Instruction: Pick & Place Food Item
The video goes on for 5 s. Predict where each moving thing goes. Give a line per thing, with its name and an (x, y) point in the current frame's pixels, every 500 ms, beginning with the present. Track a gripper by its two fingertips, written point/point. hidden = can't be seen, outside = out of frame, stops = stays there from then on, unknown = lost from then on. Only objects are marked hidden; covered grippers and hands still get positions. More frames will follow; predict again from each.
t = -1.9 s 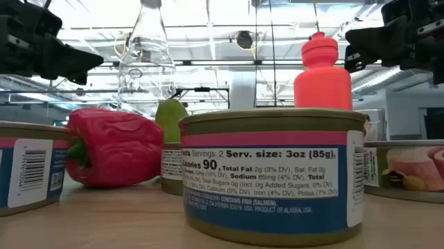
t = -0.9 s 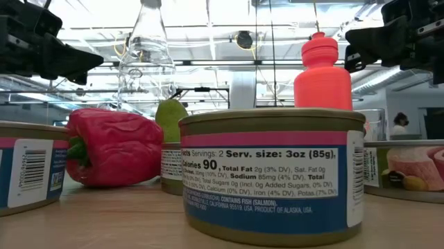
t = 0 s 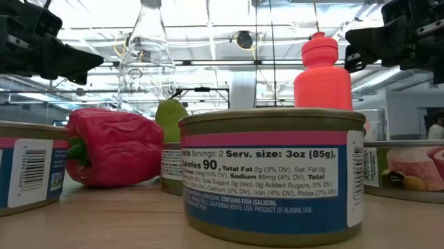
robot's left gripper: (102, 59)/(100, 58) (102, 59)/(100, 58) (102, 59)/(100, 58) (102, 59)/(100, 58) (102, 59)/(100, 58) (103, 54)/(101, 54) (97, 11)/(95, 9) (105, 20)/(105, 19) (113, 40)/(113, 38) (116, 51)/(116, 49) (116, 52)/(116, 51)
robot's right gripper: (348, 56)/(348, 56) (348, 57)/(348, 57) (348, 56)/(348, 56) (348, 56)/(348, 56) (348, 57)/(348, 57) (348, 53)/(348, 53) (344, 53)/(344, 53) (342, 39)/(342, 39) (322, 9)/(313, 25) outside/(288, 6) (317, 15)/(290, 27)

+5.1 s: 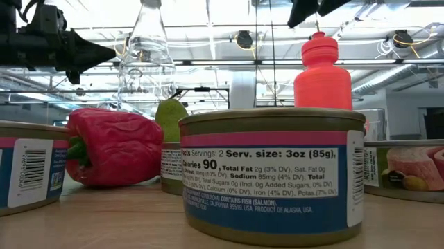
neon red plastic water bottle: (323, 106) (323, 106) (323, 106) (325, 102) (316, 70) (306, 30) (322, 50) (333, 94) (329, 114) (325, 119) (324, 120)
robot's right gripper: (318, 15)/(291, 27) (329, 31)/(298, 41) (330, 58)/(300, 65) (334, 52)/(309, 61) (320, 28)/(299, 35) outside (328, 26)/(331, 27) (325, 68)/(329, 67) (316, 97)/(321, 97) (316, 98)/(323, 98) (308, 22)/(313, 35)

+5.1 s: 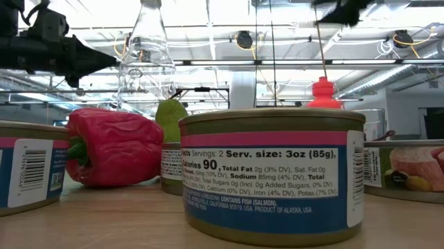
bunch of red grapes: (332, 151) (332, 151) (332, 151) (332, 151) (332, 151) (332, 151) (332, 151) (332, 151) (331, 151) (330, 149) (317, 103)
robot's right gripper: (310, 4)/(312, 21) (308, 26)/(305, 32) (314, 23)/(313, 24) outside (319, 83)/(303, 89) (326, 106)/(311, 116) (334, 116)/(319, 127) (334, 129)/(315, 138) (326, 121)/(310, 129) (320, 123)/(311, 127) (303, 67)/(303, 67)

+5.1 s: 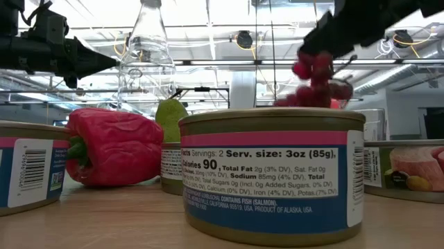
bunch of red grapes: (313, 90) (268, 47) (237, 54) (232, 104) (234, 107) hidden hidden hidden hidden hidden hidden
robot's right gripper: (301, 47)/(301, 47) outside (236, 41)/(236, 41) (226, 86)/(226, 86) (224, 78)/(228, 84) (252, 17)/(254, 27) (246, 81)/(243, 84) (241, 106)/(239, 106) (231, 124)/(230, 122) (232, 116)/(236, 114) (223, 103)/(224, 103)

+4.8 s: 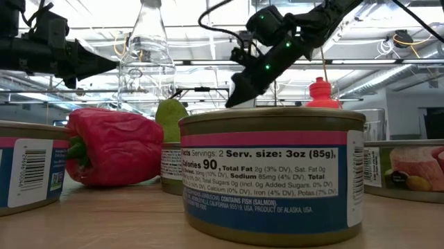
robot's right gripper: (227, 108)/(229, 107) (223, 112)/(223, 112) (213, 124)/(213, 124) (226, 138)/(226, 138) (214, 114)/(214, 114) (251, 14)/(251, 14) outside (318, 31)/(318, 31) (321, 37)/(321, 38) (308, 40)/(307, 41) (284, 75)/(271, 82)

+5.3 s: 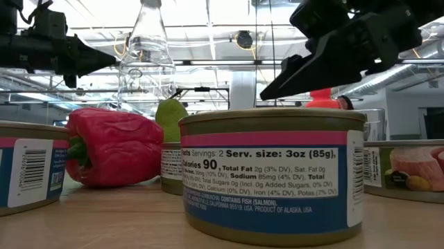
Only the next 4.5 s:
robot's left gripper: (116, 59)/(116, 58) (116, 60)/(116, 59) (116, 61)/(116, 60) (116, 61)/(116, 60) (115, 51)/(115, 49) (113, 42)/(112, 40) (124, 48)/(124, 46) (124, 57)/(125, 56) (125, 63)/(126, 62) (121, 30)/(120, 28)
robot's right gripper: (279, 90)/(261, 96) (277, 33)/(262, 53) (369, 1)/(326, 29) (415, 75)/(350, 94) (396, 102)/(341, 110) (388, 104)/(336, 111) (385, 99)/(334, 107) (302, 67)/(286, 82) outside outside/(203, 12)

